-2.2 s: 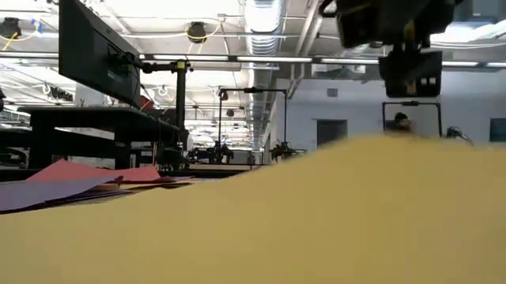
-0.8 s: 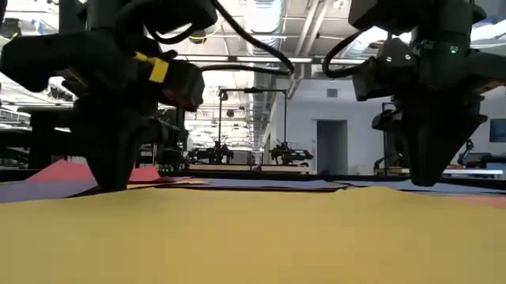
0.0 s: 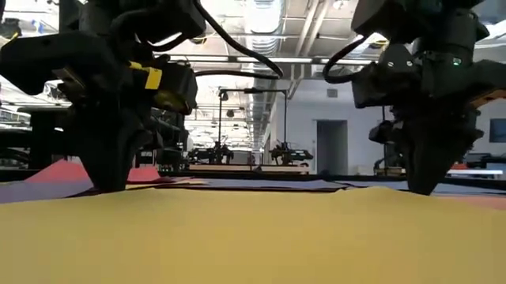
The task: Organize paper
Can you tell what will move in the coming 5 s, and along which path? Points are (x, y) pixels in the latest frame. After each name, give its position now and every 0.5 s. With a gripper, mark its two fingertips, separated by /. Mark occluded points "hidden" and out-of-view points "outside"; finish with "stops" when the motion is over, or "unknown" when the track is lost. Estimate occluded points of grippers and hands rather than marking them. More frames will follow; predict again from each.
left gripper: (108, 194)/(118, 192) (115, 193)/(124, 192) (123, 192)/(131, 191) (104, 195)/(113, 193) (46, 204)/(58, 201) (15, 211)/(29, 206) (24, 214)/(39, 209) (4, 193)/(17, 190) (123, 73)/(148, 73) (203, 93)/(208, 80) (243, 155)/(248, 146)
right gripper: (417, 195)/(425, 196) (411, 195)/(419, 197) (405, 196)/(414, 198) (422, 197)/(429, 200) (475, 200)/(477, 204) (504, 204)/(504, 209) (504, 210)/(504, 215) (504, 177)/(504, 181) (407, 79)/(419, 82) (347, 103)/(353, 112) (339, 142)/(356, 156)

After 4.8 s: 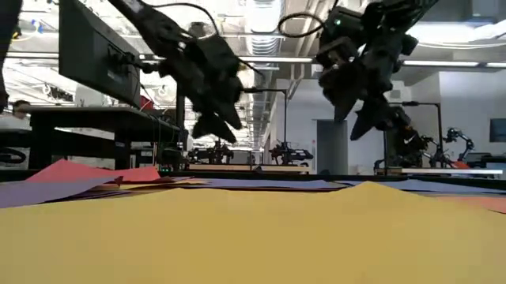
blue paper sheet: (267, 184) (267, 184) (267, 184) (267, 184) (267, 184) (263, 183) (257, 183) (255, 183) stops
left gripper: (235, 143)/(240, 129) (255, 174)/(260, 172) (254, 175)/(259, 173) (254, 175)/(259, 173) (254, 175)/(260, 172) (257, 175)/(262, 172) (260, 174)/(265, 171) (260, 182)/(264, 179) (271, 186)/(275, 183) (275, 187)/(280, 184) (277, 187)/(281, 184)
right gripper: (337, 125)/(353, 140) (342, 169)/(362, 178) (343, 177)/(365, 186) (330, 178)/(353, 188) (324, 179)/(342, 188) (309, 177)/(328, 189) (293, 175)/(312, 190) (286, 175)/(305, 189) (284, 176)/(302, 189) (290, 179)/(303, 189) (293, 178)/(306, 189)

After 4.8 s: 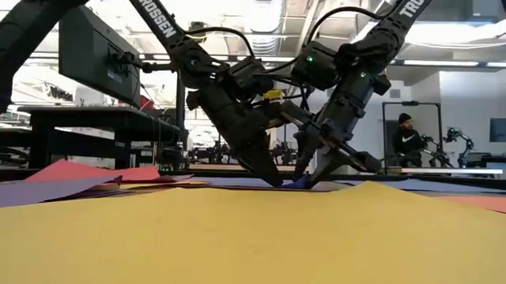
blue paper sheet: (253, 182) (253, 182) (255, 179) (277, 166) (324, 157) (368, 166) (394, 172) (395, 173) (404, 178) (410, 183) (411, 184)
left gripper: (277, 187)/(281, 184) (277, 187)/(281, 184) (274, 171)/(279, 167) (262, 118)/(266, 114) (246, 76)/(250, 72) (239, 77)/(243, 73) (240, 77)/(243, 73) (242, 76)/(246, 72) (242, 76)/(246, 72) (242, 76)/(246, 72) (228, 74)/(232, 71)
right gripper: (294, 181)/(305, 189) (291, 174)/(308, 189) (298, 171)/(307, 177) (329, 138)/(332, 139) (374, 117)/(378, 118) (391, 137)/(395, 137) (399, 148)/(404, 148) (402, 152)/(407, 152) (407, 161)/(413, 161) (403, 164)/(414, 164) (349, 103)/(361, 108)

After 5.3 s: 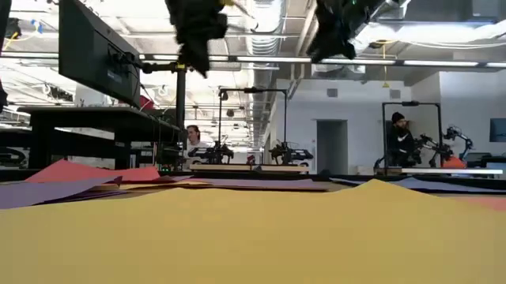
purple paper sheet: (142, 180) (142, 180) (142, 180) (142, 180) (142, 180) (141, 176) (133, 145) (87, 125) (70, 181) stops
left gripper: (204, 78)/(208, 76) (149, 103)/(153, 101) (162, 142)/(167, 140) (161, 177)/(169, 176) (158, 183)/(165, 182) (156, 168)/(161, 167) (165, 91)/(168, 90) (91, 4)/(107, 0) outside (122, 91)/(129, 90) (152, 156)/(158, 154)
right gripper: (307, 54)/(313, 63) (304, 66)/(311, 77) (318, 73)/(323, 85) (327, 75)/(329, 87) (331, 76)/(333, 89) (330, 77)/(332, 90) (323, 80)/(327, 92) (324, 80)/(327, 92) (319, 84)/(321, 96) (286, 111)/(290, 124) (279, 152)/(284, 161)

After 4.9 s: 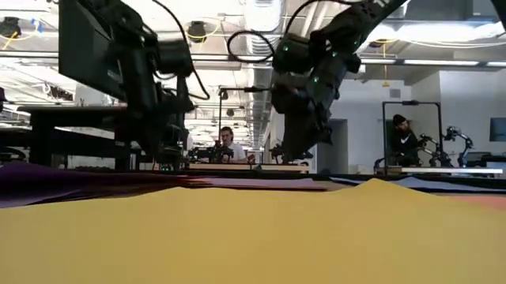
purple paper sheet: (70, 181) (82, 182) (94, 183) (99, 183) (104, 185) (107, 185) (107, 185) (109, 186) (128, 153) (160, 98) (192, 43)
left gripper: (150, 156)/(156, 155) (159, 154)/(165, 152) (168, 151)/(174, 149) (149, 155)/(156, 153) (150, 172)/(156, 171) (166, 176)/(173, 174) (168, 175)/(174, 172) (163, 180)/(169, 177) outside outside outside
right gripper: (283, 154)/(287, 163) (265, 143)/(271, 154) (246, 133)/(255, 145) (220, 149)/(236, 169) (200, 163)/(221, 187) (195, 163)/(216, 187) (197, 165)/(214, 186) (200, 169)/(210, 185) outside outside outside

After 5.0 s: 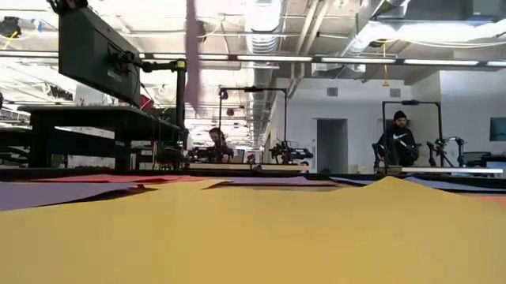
purple paper sheet: (192, 43) (138, 70) (84, 96) (38, 119) (33, 138) (38, 156) (42, 167) (42, 178) (43, 189) stops
left gripper: outside outside outside outside outside outside outside outside (179, 92)/(183, 89) (164, 118)/(170, 116) (138, 157)/(145, 156)
right gripper: outside outside outside (15, 79)/(19, 84) (0, 115)/(0, 122) (0, 123)/(0, 152) (64, 107)/(66, 142) (172, 95)/(177, 115) (279, 82)/(288, 89) (270, 94)/(279, 106) (230, 132)/(242, 148)

